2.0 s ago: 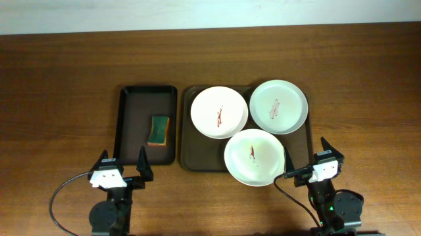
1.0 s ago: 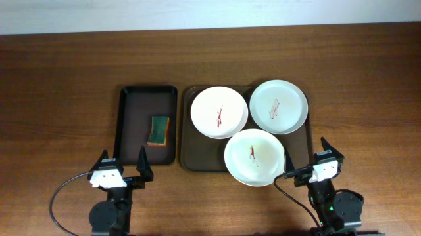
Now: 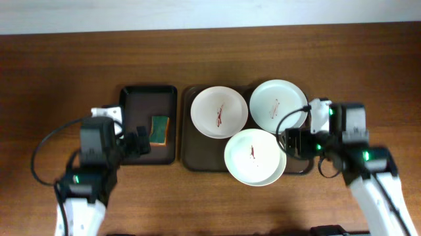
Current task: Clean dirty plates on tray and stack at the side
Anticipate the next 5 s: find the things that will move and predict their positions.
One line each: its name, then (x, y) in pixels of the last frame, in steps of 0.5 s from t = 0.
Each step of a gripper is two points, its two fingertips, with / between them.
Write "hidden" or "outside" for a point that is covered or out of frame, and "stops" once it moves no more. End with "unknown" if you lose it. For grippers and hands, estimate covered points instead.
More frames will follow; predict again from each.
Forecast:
green and orange sponge: (159, 130) (159, 130) (158, 130) (156, 130) (156, 130) (150, 85) (150, 84) (165, 116) (211, 122) (251, 142) (236, 133)
robot's left gripper: (111, 134)/(145, 130) (136, 119)/(162, 117) (160, 131)/(165, 131) (160, 128)/(160, 128) (159, 128)/(159, 128) (149, 89)/(149, 89) (149, 87)/(149, 87) (166, 122)/(166, 122) (220, 121)/(220, 121) (260, 148)/(260, 148) (238, 139)/(238, 139)
robot's right gripper: (283, 136)/(315, 132) (278, 137)/(309, 135) (278, 137)/(309, 135) (280, 152)/(292, 152) (277, 158)/(277, 158) (276, 151)/(276, 151) stops

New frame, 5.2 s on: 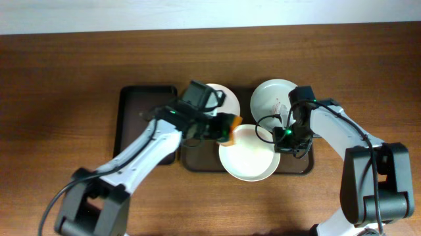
green and orange sponge: (230, 130) (201, 128) (173, 127) (156, 125) (156, 127) (156, 130) stops
cream plate: (249, 153) (250, 153) (251, 153) (251, 153) (251, 153) (257, 145) (265, 123) (284, 113) (338, 126) (348, 129) (347, 130)
robot's left gripper: (229, 130)/(229, 130) (157, 123)/(157, 123) (151, 124)/(170, 124) (147, 119)/(168, 120) (149, 134)/(165, 134) (140, 116)/(170, 116) stops
robot's right gripper: (276, 151)/(277, 151) (274, 151)/(280, 151) (274, 151)/(280, 151) (274, 152)/(281, 152) (277, 153)/(278, 153) (292, 134)/(292, 134) (289, 114)/(289, 114) (311, 110)/(311, 110) (376, 146)/(376, 147) (293, 118)/(303, 123) (233, 124)/(241, 125)

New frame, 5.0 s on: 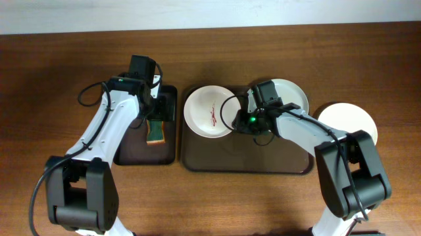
green and orange sponge: (156, 130) (156, 130) (157, 129) (155, 115) (153, 101) (151, 89) (154, 97) (166, 122) (184, 122) (209, 112) (228, 129)
pale pink plate: (212, 111) (216, 129) (220, 133) stops
robot's left gripper: (142, 113)/(172, 114) (142, 115)/(172, 115) (149, 136)/(169, 133) (155, 128)/(165, 126) (157, 109)/(157, 109) (151, 85)/(151, 85) (151, 94)/(151, 94) (172, 123)/(172, 123) (180, 125)/(180, 125) (211, 111)/(211, 111) (233, 127)/(233, 127)
robot's right gripper: (233, 124)/(241, 125) (243, 136)/(244, 136) (248, 135)/(248, 135) stops

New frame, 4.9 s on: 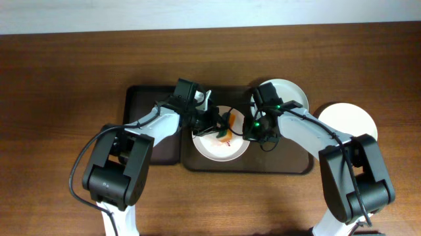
green and orange sponge: (226, 128) (233, 131) (230, 137) (226, 134) (233, 139) (228, 137) (212, 127) (227, 137) (205, 125) (152, 118) (154, 118)
pale pink plate: (220, 133) (220, 133) (221, 133) (222, 133) (222, 134) (222, 134) (222, 134) (222, 134) (222, 134) (243, 118) (247, 104)
small black water tray: (153, 125) (153, 125) (151, 125) (146, 125) (146, 125) (145, 125) (138, 126) stops
robot's left gripper: (230, 126)/(230, 126) (239, 132)/(239, 132) (233, 136)/(233, 136) (229, 132)/(229, 132) (236, 137)/(236, 137) (227, 132)/(227, 132) (211, 124)/(211, 124) (232, 137)/(232, 137) (207, 125)/(207, 125) (155, 116)/(155, 116) (155, 117)/(155, 117)
robot's right gripper: (248, 136)/(249, 136) (248, 136)/(249, 136) (248, 136)/(249, 136) (248, 136)/(249, 136) (246, 134)/(251, 135) (249, 133)/(249, 133) (249, 134)/(249, 134) (249, 134)/(249, 134) (249, 134)/(249, 134) (270, 114)/(270, 114) (278, 96)/(278, 96)

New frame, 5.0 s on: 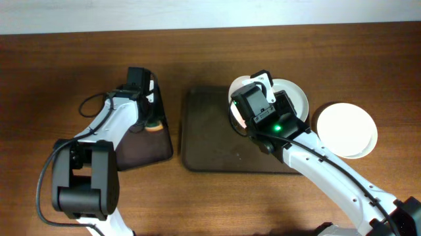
green and orange sponge: (154, 118) (157, 122) (160, 125) (162, 127) (162, 127) (159, 122) (158, 127) (152, 128) stops
pale pink plate: (247, 104) (291, 107) (335, 111) (357, 119) (347, 132) stops
pale blue plate: (279, 106) (279, 106) (279, 106) (279, 106) (279, 106) (279, 106) (279, 106) (279, 106) (279, 106) (274, 109) (255, 122)
small black water tray: (137, 127) (142, 125) (147, 124) stops
robot's left gripper: (157, 115)/(157, 115) (177, 116)/(177, 116) (165, 124)/(167, 124) (158, 118)/(176, 119) (165, 118)/(172, 118) (155, 120)/(173, 120) (164, 130)/(164, 130) (139, 131)/(161, 130) (142, 127)/(165, 125) stops
robot's right gripper: (279, 96)/(279, 96) (279, 95)/(279, 95) (340, 116)/(340, 116) (380, 131)/(389, 141) (338, 120)/(350, 130) (328, 119)/(340, 127) (328, 119)/(340, 127) (305, 122)/(318, 128) (298, 121)/(306, 125) (294, 121)/(297, 122) (276, 129)/(276, 129)

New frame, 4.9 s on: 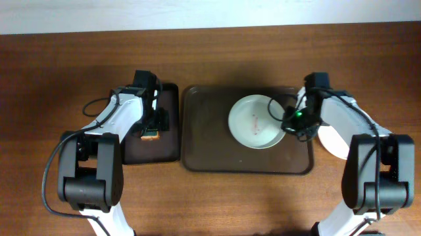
green and orange sponge: (151, 127) (152, 124) (152, 122) (150, 119) (147, 111) (139, 85) (131, 69) (122, 55) (122, 54) (131, 71) (151, 112)
pale blue plate: (257, 121) (245, 123) (239, 123) stops
robot's left gripper: (144, 128)/(166, 126) (154, 123)/(158, 122) (148, 122)/(161, 120) (154, 120)/(155, 120) (150, 107)/(150, 107) (141, 88)/(141, 88) (125, 67)/(125, 67) (119, 61)/(119, 61) (119, 61)/(119, 61) (131, 76)/(131, 76) (154, 112)/(154, 112)
robot's right gripper: (283, 130)/(283, 130) (267, 128)/(267, 128) stops

